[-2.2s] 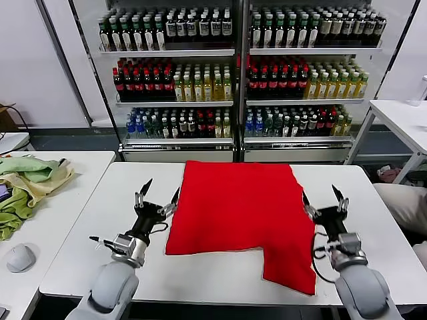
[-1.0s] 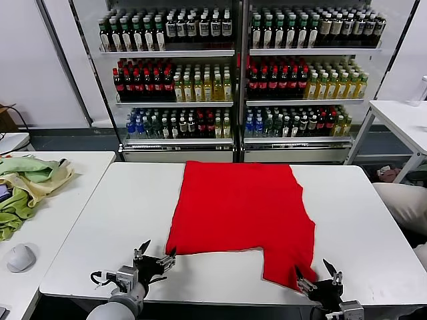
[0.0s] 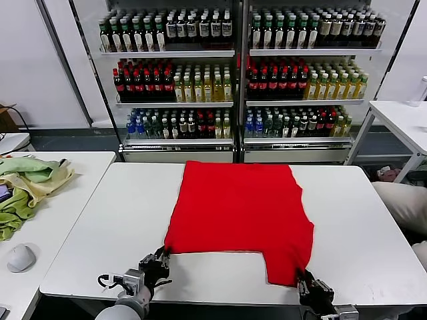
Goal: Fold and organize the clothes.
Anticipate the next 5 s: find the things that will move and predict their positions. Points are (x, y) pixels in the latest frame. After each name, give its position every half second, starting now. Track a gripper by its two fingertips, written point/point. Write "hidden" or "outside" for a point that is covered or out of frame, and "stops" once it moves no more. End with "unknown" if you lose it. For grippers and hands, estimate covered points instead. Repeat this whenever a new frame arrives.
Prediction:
red T-shirt: (243, 214) (236, 221) (230, 228) (227, 220) (228, 215) (228, 214) (229, 213) (229, 213) (229, 213) (228, 213) (227, 221)
robot's left gripper: (166, 247)/(170, 248) (160, 250)/(161, 251) (141, 266)/(143, 267) (145, 243)/(146, 243) (157, 220)/(158, 220) (161, 211)/(162, 211) (159, 207)/(165, 208) (143, 211)/(164, 215) (144, 223)/(168, 228) (149, 231)/(159, 233) (151, 243)/(152, 243)
robot's right gripper: (295, 259)/(293, 259) (294, 258)/(292, 259) (293, 257)/(291, 258) (289, 231)/(287, 231) (286, 222)/(284, 222) (284, 220)/(282, 221) (289, 222)/(278, 223) (302, 230)/(275, 233) (297, 235)/(276, 237) (287, 238)/(281, 238) (292, 243)/(289, 244)

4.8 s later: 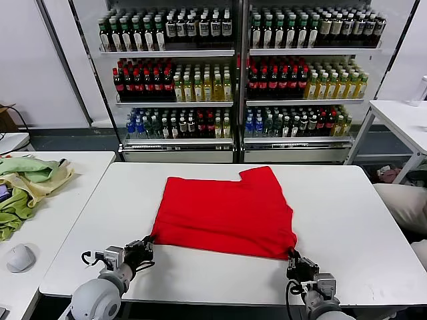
red T-shirt: (228, 215) (226, 230) (224, 242) (223, 245) (223, 245) (223, 245) stops
robot's left gripper: (154, 236)/(156, 236) (148, 257)/(150, 258) (139, 272)/(144, 274) (129, 241)/(151, 247) (136, 211)/(161, 217) (139, 200)/(161, 205) (136, 199)/(157, 203) (139, 197)/(159, 202) (148, 201)/(158, 203) (152, 203)/(153, 203) (150, 206)/(151, 206)
robot's right gripper: (288, 239)/(285, 239) (294, 256)/(291, 257) (302, 260)/(288, 262) (312, 225)/(282, 230) (289, 186)/(263, 189) (279, 168)/(256, 169) (270, 169)/(248, 170) (266, 172)/(247, 172) (257, 174)/(250, 174) (255, 171)/(253, 171) (264, 174)/(262, 174)

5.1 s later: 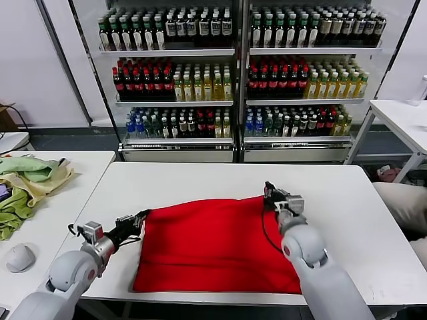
red T-shirt: (220, 247) (217, 256) (216, 261) (215, 262) (215, 262) (215, 263) (215, 263) (215, 263) (214, 262) (211, 262) (180, 256)
robot's left gripper: (150, 209)/(151, 209) (143, 221)/(144, 222) (143, 237)/(144, 238) (142, 244)/(143, 244) (139, 244)/(140, 244) (135, 242)/(142, 246) (122, 233)/(146, 237) (128, 250)/(155, 249) (141, 256)/(157, 255) (147, 253)/(149, 252) (92, 229)/(95, 229)
robot's right gripper: (265, 178)/(263, 178) (270, 198)/(268, 198) (275, 215)/(273, 215) (275, 228)/(273, 228) (278, 234)/(276, 234) (286, 233)/(274, 236) (297, 226)/(269, 231) (296, 225)/(266, 230) (297, 224)/(267, 229) (296, 224)/(266, 229) (297, 219)/(267, 224)

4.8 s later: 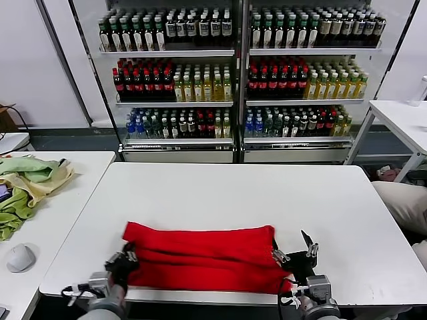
red T-shirt: (203, 259) (147, 252) (155, 252) (163, 253) (163, 253) (163, 253) (162, 253) (151, 253) (124, 244) (137, 230) (161, 223)
robot's left gripper: (129, 239)/(132, 238) (66, 219)/(69, 219) (141, 220)/(143, 220) (184, 219)/(193, 220) (131, 214)/(158, 214) (114, 236)/(141, 236) (123, 245)/(141, 241) (126, 244)/(129, 243) (85, 211)/(88, 210) (145, 207)/(147, 208) (100, 185)/(103, 186)
robot's right gripper: (298, 221)/(268, 226) (296, 218)/(266, 223) (297, 218)/(267, 223) (296, 219)/(266, 224) (295, 218)/(265, 224) (296, 220)/(266, 225) (297, 220)/(267, 224) (297, 219)/(267, 224) (299, 220)/(268, 224) (307, 221)/(276, 225) (307, 220)/(276, 224)

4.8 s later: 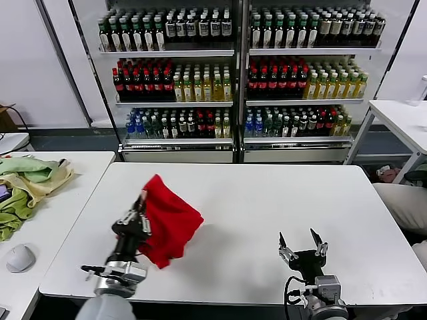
red T-shirt: (164, 222) (155, 224) (146, 226) (141, 228) (153, 230) (165, 232) (181, 230) (197, 227) (216, 225) (241, 225) (241, 225)
robot's left gripper: (139, 194)/(141, 195) (66, 182)/(69, 183) (138, 210)/(140, 211) (165, 198)/(173, 198) (165, 194)/(189, 195) (107, 178)/(137, 180) (98, 173)/(129, 176) (100, 170)/(131, 175) (103, 167)/(134, 173) (110, 166)/(141, 173) (119, 162)/(150, 172)
robot's right gripper: (307, 220)/(276, 224) (309, 221)/(278, 225) (306, 223)/(276, 226) (308, 220)/(277, 224) (301, 214)/(272, 218) (240, 210)/(215, 215) (209, 218)/(189, 222) (195, 218)/(190, 219) (252, 204)/(249, 205) (298, 191)/(281, 196) (327, 168)/(299, 175)

